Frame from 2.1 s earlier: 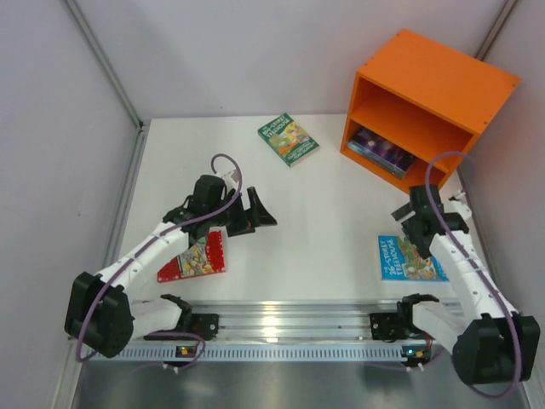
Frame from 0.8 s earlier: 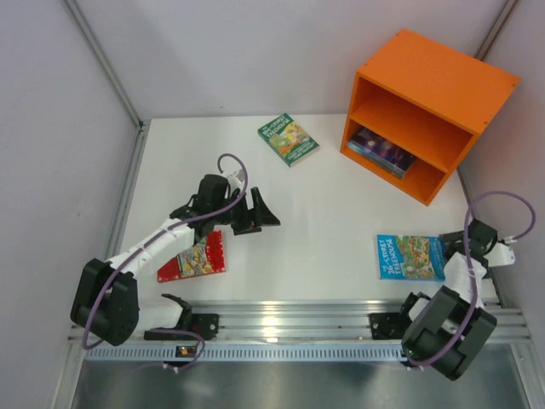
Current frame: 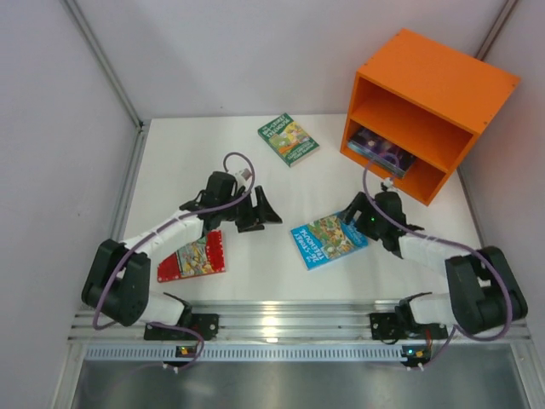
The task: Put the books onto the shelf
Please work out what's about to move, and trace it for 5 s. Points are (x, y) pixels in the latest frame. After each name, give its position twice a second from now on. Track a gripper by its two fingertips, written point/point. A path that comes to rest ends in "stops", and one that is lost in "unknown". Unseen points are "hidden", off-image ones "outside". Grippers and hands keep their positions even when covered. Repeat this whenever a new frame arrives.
blue book: (330, 239) (313, 241) (312, 243) (311, 245) (310, 245) (310, 245) (310, 243) (309, 239) (309, 219) (306, 201) (300, 196)
robot's left gripper: (264, 227)/(281, 220) (265, 217)/(282, 213) (277, 237)/(289, 234) (278, 245)/(295, 242) (286, 242)/(294, 241) (289, 242)/(289, 242) (288, 242)/(288, 242) (286, 242)/(288, 241) (251, 219)/(269, 208) (260, 221)/(274, 205) (266, 220)/(280, 205)
robot's right gripper: (339, 216)/(358, 226) (318, 208)/(339, 212) (329, 226)/(350, 236) (330, 236)/(349, 249) (317, 239)/(338, 250) (317, 238)/(339, 250) (312, 234)/(330, 247) (319, 245)/(323, 248) (316, 220)/(318, 223) (307, 208)/(309, 211) (303, 203)/(303, 207)

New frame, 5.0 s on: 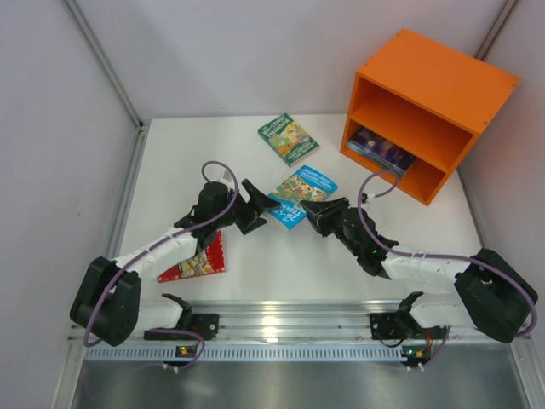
blue book: (300, 196) (293, 202) (289, 205) (289, 203) (290, 200) (294, 195) (310, 181) (348, 153) (383, 133) (401, 124) (398, 120)
robot's left gripper: (266, 220)/(280, 204) (273, 209)/(275, 207) (264, 199)/(267, 196) (266, 192)/(269, 190) (267, 198)/(270, 195) (266, 200)/(269, 197) (254, 168)/(266, 159) (218, 170)/(240, 159) (222, 195)/(243, 185) (224, 197)/(245, 187) (226, 200)/(246, 191)
robot's right gripper: (302, 203)/(303, 206) (297, 205)/(301, 216) (308, 212)/(331, 209) (306, 219)/(321, 195) (294, 232)/(300, 208) (289, 217)/(290, 213) (299, 197)/(300, 193) (341, 162)/(343, 158) (381, 129)/(382, 125) (395, 137)/(396, 133) (382, 126)/(384, 122)

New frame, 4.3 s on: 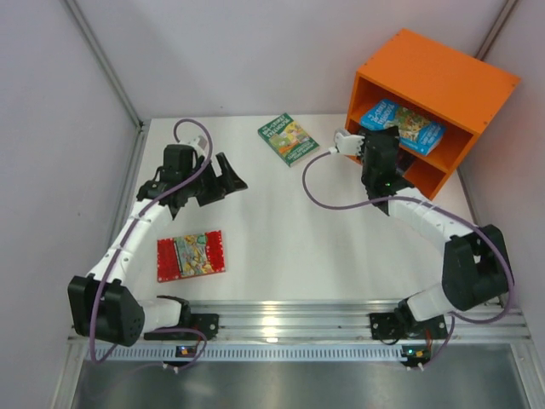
blue book: (402, 125) (399, 121) (395, 117) (392, 116) (391, 119) (393, 117) (395, 114) stops
robot's right gripper: (394, 132)/(395, 127) (387, 126)/(389, 121) (384, 124)/(386, 119) (377, 127)/(382, 115) (373, 136)/(381, 119) (372, 137)/(381, 119) (379, 128)/(383, 122) (377, 126)/(380, 120) (376, 125)/(379, 121) stops

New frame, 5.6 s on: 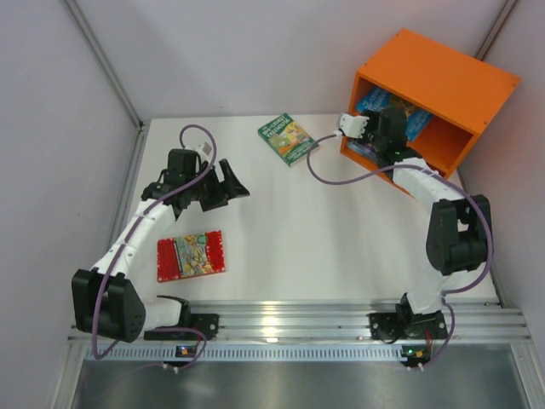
red book: (191, 256) (191, 256) (191, 256) (191, 256) (191, 256) (201, 248) (249, 240) (264, 239) stops
robot's left gripper: (227, 202)/(247, 193) (223, 199)/(243, 189) (197, 218)/(212, 198) (159, 252)/(171, 228) (160, 266)/(170, 246) (182, 248)/(194, 229) (228, 222)/(244, 208) (223, 247)/(240, 234) (225, 247)/(241, 235) (229, 245)/(244, 233) (223, 241)/(238, 229)
robot's right gripper: (377, 125)/(381, 113) (365, 116)/(376, 94) (289, 142)/(320, 126) (250, 211)/(275, 213) (216, 243)/(228, 243) (225, 236)/(226, 236) (293, 236)/(297, 237) (298, 230)/(317, 229) (286, 234)/(295, 230) (291, 232)/(292, 232) (290, 233)/(291, 233)

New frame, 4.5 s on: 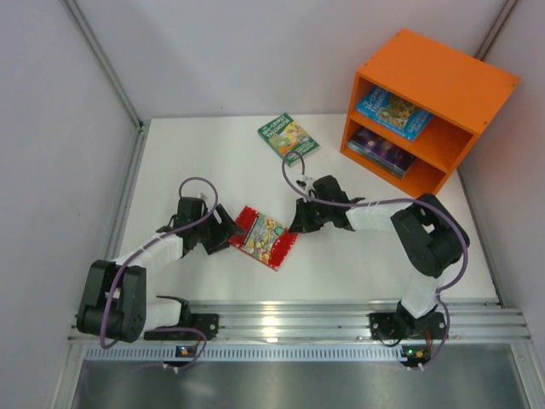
red book: (263, 238) (262, 235) (261, 233) (260, 230) (266, 228) (267, 226) (267, 226) (267, 225) (264, 223) (274, 210) (303, 169)
robot's left gripper: (228, 245)/(244, 233) (223, 240)/(238, 229) (230, 232)/(242, 222) (242, 235)/(246, 231) (249, 230)/(251, 227) (249, 229)/(252, 226) (249, 229)/(252, 226) (249, 230)/(252, 226) (246, 228)/(249, 224) (242, 220)/(252, 209) (215, 168)/(232, 151)
robot's right gripper: (291, 232)/(292, 232) (290, 232)/(290, 232) (290, 233)/(291, 233) (289, 232)/(291, 232) (290, 234)/(310, 224) (275, 252)/(291, 234) (259, 261)/(273, 242) (266, 253)/(270, 245) (267, 242)/(268, 239) (275, 227)/(277, 224) (306, 187)/(307, 183)

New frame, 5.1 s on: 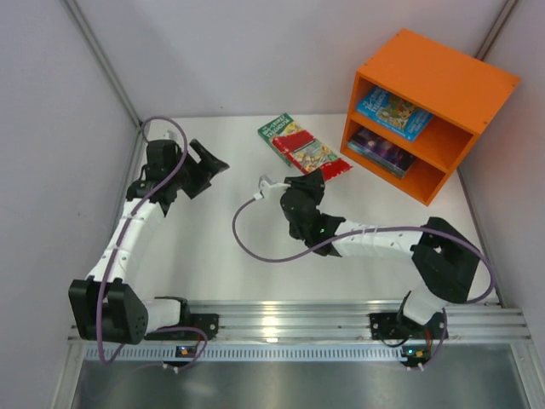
red book: (312, 156) (342, 124) (358, 112) (369, 113) (383, 114) (395, 114) (394, 110) (390, 115) (391, 114) stops
robot's left gripper: (211, 183)/(227, 166) (216, 210)/(232, 194) (222, 209)/(237, 193) stops
robot's right gripper: (317, 173)/(319, 169) (358, 131)/(360, 127) (368, 124)/(370, 120) (380, 128)/(382, 124) (392, 134)/(394, 130) (401, 129)/(403, 125) (402, 124)/(404, 120) (392, 136)/(403, 117) (390, 144)/(405, 123) (389, 148)/(401, 131) (394, 140)/(400, 131)

